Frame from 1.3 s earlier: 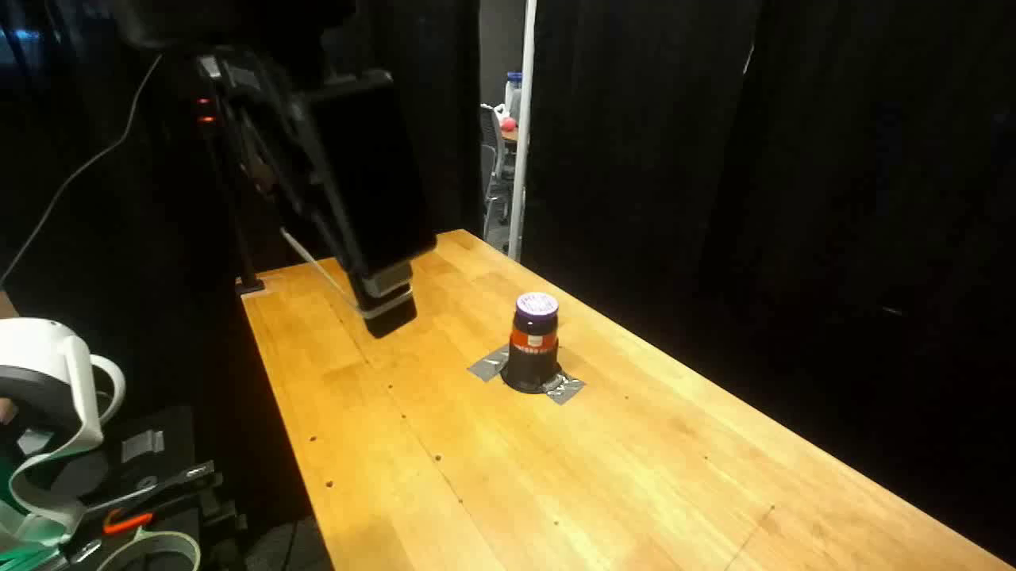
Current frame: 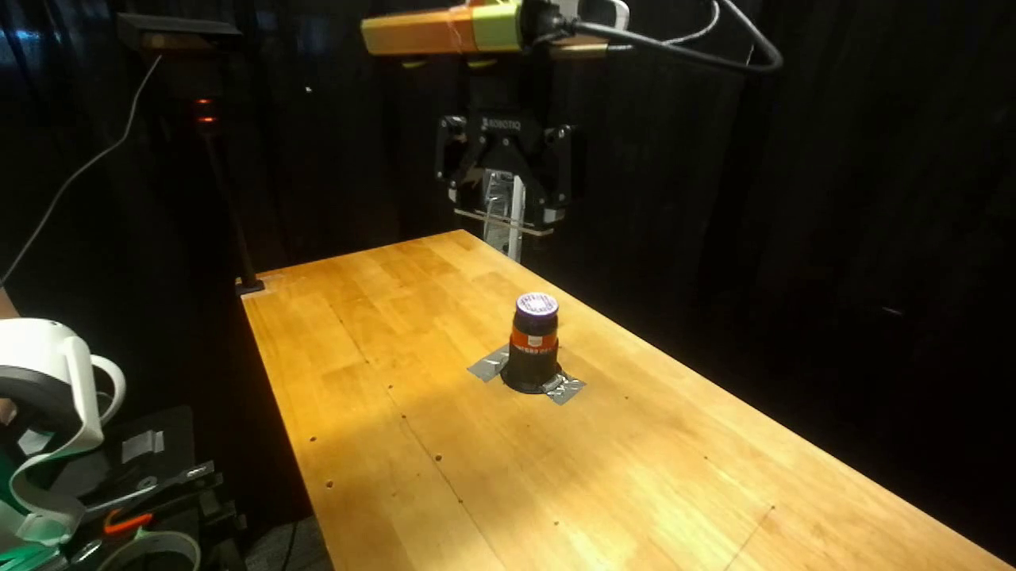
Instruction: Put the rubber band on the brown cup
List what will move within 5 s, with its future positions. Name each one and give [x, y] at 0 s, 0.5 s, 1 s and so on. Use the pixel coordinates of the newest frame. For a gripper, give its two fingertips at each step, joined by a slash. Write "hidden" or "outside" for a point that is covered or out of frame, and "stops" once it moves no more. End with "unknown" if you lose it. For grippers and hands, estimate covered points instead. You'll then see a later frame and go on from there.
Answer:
rubber band: [503, 222] [540, 250] [570, 276] [561, 288] [552, 300] [540, 310] [529, 318] [532, 327] [536, 328] [539, 320] [540, 315]
gripper: [541, 248]/[469, 230] [587, 268]/[531, 252] [597, 296]/[549, 277] [576, 312]/[534, 288] [570, 326]/[529, 299] [561, 333]/[520, 305] [542, 344]/[502, 314] [550, 353]/[510, 325] [557, 346]/[516, 319] [564, 331]/[521, 307] [568, 324]/[521, 305]

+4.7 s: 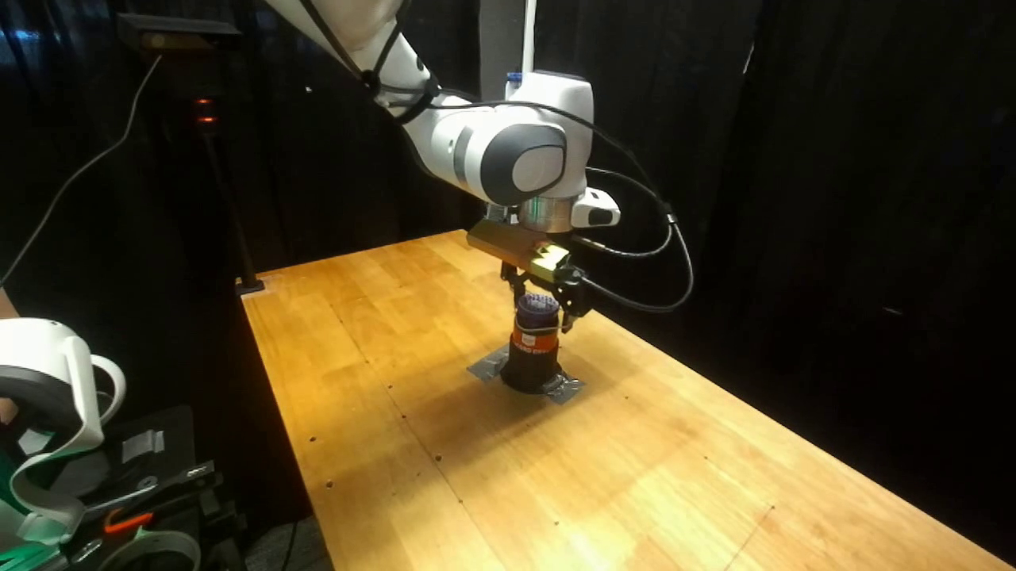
gripper: [566, 329]/[521, 307] [568, 322]/[520, 305] [572, 325]/[522, 310] [568, 317]/[518, 305] [564, 326]/[513, 311] [562, 328]/[512, 310] [553, 345]/[503, 324] [554, 355]/[507, 331] [549, 351]/[530, 342] [548, 330]/[546, 329] [539, 293]/[536, 292]

